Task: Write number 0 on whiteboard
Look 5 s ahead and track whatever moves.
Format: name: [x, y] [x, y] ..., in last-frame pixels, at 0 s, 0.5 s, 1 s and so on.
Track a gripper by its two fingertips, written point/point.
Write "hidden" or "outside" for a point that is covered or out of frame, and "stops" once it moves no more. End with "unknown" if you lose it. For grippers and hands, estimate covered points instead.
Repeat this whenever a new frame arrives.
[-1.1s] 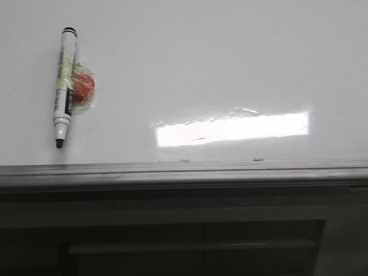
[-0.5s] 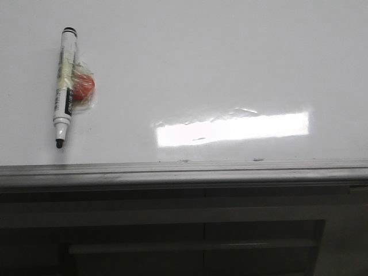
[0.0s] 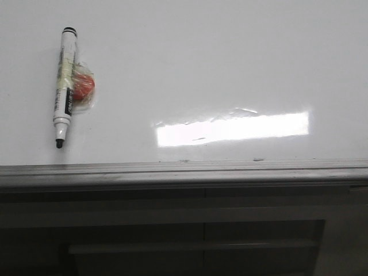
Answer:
white marker with taped red magnet: [67, 87] [67, 87] [64, 87] [69, 86] [68, 87] [73, 88] [88, 66] [104, 9] [92, 18] [89, 22] [89, 23]
left black gripper: outside outside outside outside outside [77, 108]/[43, 117] [91, 105]/[73, 98] [105, 56]/[115, 25] [90, 75]/[103, 43] [85, 82]/[99, 50] [81, 86]/[95, 55]

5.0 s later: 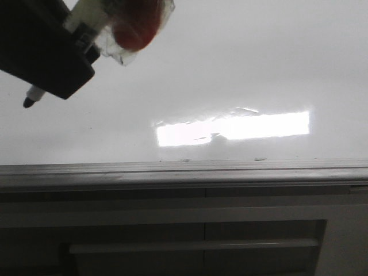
white marker with taped red magnet: [89, 23] [132, 3] [187, 2] [242, 0] [213, 0] [211, 17] [202, 43] [223, 52] [256, 30] [232, 7] hidden
right black gripper: outside outside outside outside outside outside [200, 30]/[218, 25] [220, 40]/[238, 33] [256, 33]/[273, 28] outside outside

